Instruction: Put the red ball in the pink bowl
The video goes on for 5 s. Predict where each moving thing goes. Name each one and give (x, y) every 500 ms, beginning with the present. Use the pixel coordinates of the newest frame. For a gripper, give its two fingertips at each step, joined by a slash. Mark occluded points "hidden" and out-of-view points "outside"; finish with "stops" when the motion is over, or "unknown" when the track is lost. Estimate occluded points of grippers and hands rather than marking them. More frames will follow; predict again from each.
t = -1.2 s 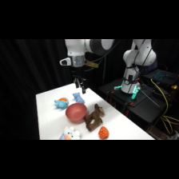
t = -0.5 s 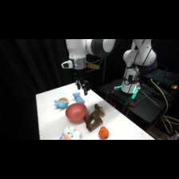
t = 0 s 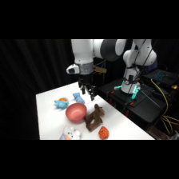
gripper: (84, 94)/(92, 100) (89, 101)/(99, 108) (93, 110)/(104, 118) (93, 114)/(104, 123) (96, 119)/(107, 129) (99, 122)/(111, 133) (100, 125)/(111, 135) (101, 126)/(112, 136) (102, 127)/(113, 137) (102, 130)/(112, 140) (103, 134)/(107, 138)

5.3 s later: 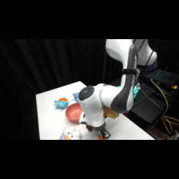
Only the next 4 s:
red spotted strawberry-shaped ball: (103, 135) (98, 124) (92, 114) (86, 112) (81, 109) (79, 111) (77, 112) stops
gripper: (104, 136)/(105, 137) (100, 129)/(101, 130) (92, 114)/(93, 115) (85, 110)/(85, 111) (82, 110)/(82, 110) (81, 109)/(82, 110) (80, 106)/(82, 111) (79, 104)/(82, 111) (81, 103)/(85, 110)

